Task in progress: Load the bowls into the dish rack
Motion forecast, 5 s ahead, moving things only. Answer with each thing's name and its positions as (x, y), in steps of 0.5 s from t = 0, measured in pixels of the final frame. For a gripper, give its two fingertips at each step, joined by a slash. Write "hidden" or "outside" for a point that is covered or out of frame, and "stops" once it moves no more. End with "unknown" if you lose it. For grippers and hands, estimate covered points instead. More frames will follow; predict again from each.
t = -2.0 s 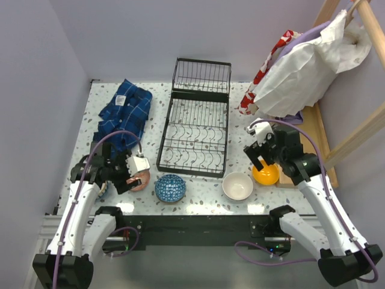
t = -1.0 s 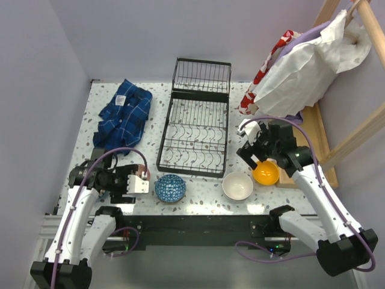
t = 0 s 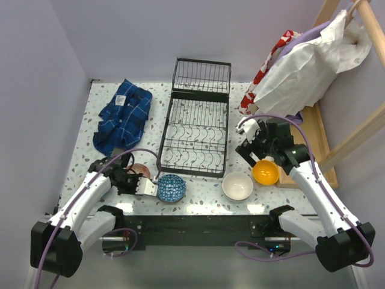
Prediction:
blue zigzag bowl with red interior: (138, 175) (136, 166) (158, 127) (203, 119) (215, 124) (218, 129) (220, 128) stops
robot's left gripper: (136, 188)/(135, 192) (132, 183)/(132, 183) (156, 134)/(156, 134) (200, 123)/(201, 123) (213, 122)/(213, 122) (217, 126)/(218, 126) stops
robot's right gripper: (243, 156)/(256, 138) (243, 156)/(257, 139) (243, 149)/(258, 134) (246, 143)/(264, 129) (252, 138)/(272, 126) (256, 138)/(275, 127) (255, 140)/(275, 129) (255, 142)/(274, 131) (255, 142)/(274, 131) (253, 141)/(272, 130) (247, 139)/(264, 127)

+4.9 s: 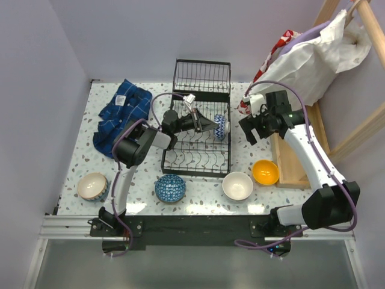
blue zigzag bowl with red interior: (221, 127) (221, 128) (220, 129) (220, 130) (220, 130) (220, 130) (220, 130) (217, 130) (210, 130) (203, 132) (201, 132)
robot's left gripper: (219, 126)/(219, 126) (219, 127)/(219, 127) (216, 129)/(218, 129) (211, 127)/(216, 126) (204, 123)/(210, 123) (180, 124)/(183, 126) (173, 138)/(174, 139) (172, 139)/(173, 140) (165, 138)/(167, 140) (169, 126)/(175, 130) (160, 122)/(169, 125)
robot's right gripper: (248, 139)/(265, 127) (243, 134)/(258, 121) (241, 135)/(256, 121) (241, 139)/(257, 125) (243, 141)/(258, 127) (234, 133)/(243, 121) (228, 125)/(231, 121) (226, 123)/(229, 118) (223, 125)/(226, 120) (218, 122)/(229, 107) (204, 137)/(212, 124)

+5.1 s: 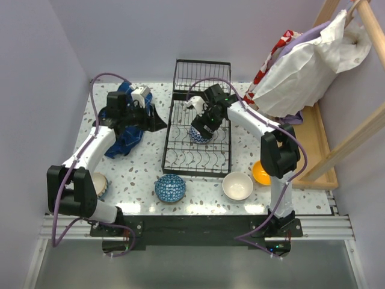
blue zigzag bowl with red interior: (201, 132) (202, 132) (198, 130) (197, 133) (189, 128) (188, 128) (188, 128) (188, 128) (183, 128) (199, 126) (216, 129)
robot's left gripper: (157, 123)/(167, 125) (151, 124)/(161, 126) (151, 128)/(160, 130) (158, 130)/(166, 129) (169, 129)/(172, 126) (174, 129)/(176, 126) (174, 130)/(176, 126) (176, 126)/(178, 124) (178, 122)/(178, 122) (192, 121)/(192, 121) (216, 127)/(216, 127)
robot's right gripper: (204, 137)/(212, 124) (199, 134)/(206, 122) (197, 127)/(201, 120) (197, 130)/(202, 124) (191, 124)/(197, 120) (189, 124)/(195, 121) (189, 124)/(195, 120) (190, 125)/(196, 122) (190, 126)/(195, 124) (219, 116)/(229, 111) (240, 127)/(253, 120)

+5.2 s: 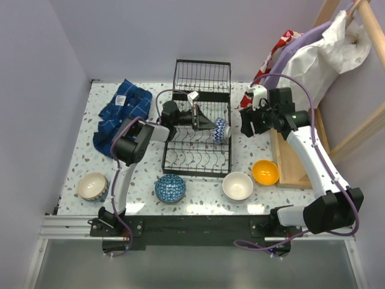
robot's left gripper: (217, 126)/(217, 126) (217, 124)/(217, 124) (218, 125)/(218, 125) (218, 125)/(219, 122) (218, 116)/(219, 114) (193, 117)/(197, 116) (131, 139)/(139, 145) (89, 173)/(99, 176) (97, 185)/(104, 188) (101, 189)/(108, 192) (106, 195)/(107, 195)
robot's right gripper: (242, 130)/(254, 124) (242, 131)/(255, 125) (243, 132)/(255, 125) (243, 131)/(255, 124) (243, 130)/(255, 122) (243, 130)/(255, 122) (243, 132)/(255, 123) (238, 128)/(249, 119) (236, 124)/(246, 114) (234, 128)/(244, 117) (232, 127)/(242, 116)

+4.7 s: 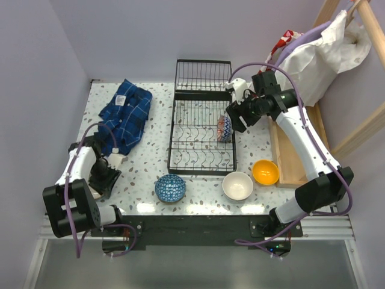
cream bowl with dark stripes: (93, 187) (96, 180) (106, 162) (148, 132) (189, 113) (205, 117) (213, 125) (218, 129) stops
robot's left gripper: (103, 194)/(109, 197) (106, 184)/(107, 184) (115, 165)/(115, 166) (147, 130)/(147, 130) (190, 113)/(190, 113) (201, 115)/(201, 115) (210, 123)/(210, 123) (216, 126)/(216, 126) (216, 126)/(216, 126) (214, 127)/(215, 127) (209, 123)/(213, 124)
robot's right gripper: (233, 128)/(243, 118) (232, 128)/(242, 117) (233, 132)/(243, 121) (244, 130)/(257, 120) (256, 129)/(277, 118) (261, 129)/(283, 119) (260, 130)/(282, 120) (260, 131)/(281, 121) (259, 132)/(279, 122) stops

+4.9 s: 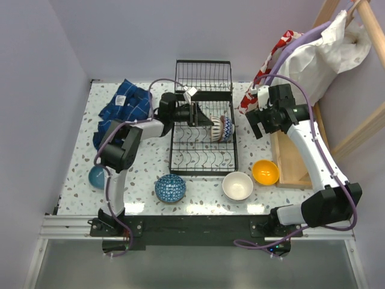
plain teal bowl: (103, 176) (103, 176) (103, 176) (103, 176) (103, 176) (105, 174) (123, 137) (163, 114) (190, 115) (198, 121) (205, 126)
robot's left gripper: (211, 124)/(214, 124) (167, 121)/(174, 123) (112, 165)/(118, 170) (108, 173)/(113, 177) (112, 174)/(117, 178) (115, 179)/(115, 180) (117, 155)/(117, 155) (177, 118)/(177, 118) (193, 118)/(193, 118) (200, 123)/(200, 123) (205, 125)/(205, 125)
robot's right gripper: (257, 133)/(277, 123) (255, 132)/(275, 122) (244, 126)/(262, 116) (241, 123)/(258, 112) (241, 121)/(259, 111) (241, 121)/(259, 110) (242, 118)/(260, 107) (248, 121)/(268, 111) (256, 122)/(277, 112) (262, 124)/(282, 113) (263, 125)/(284, 113)

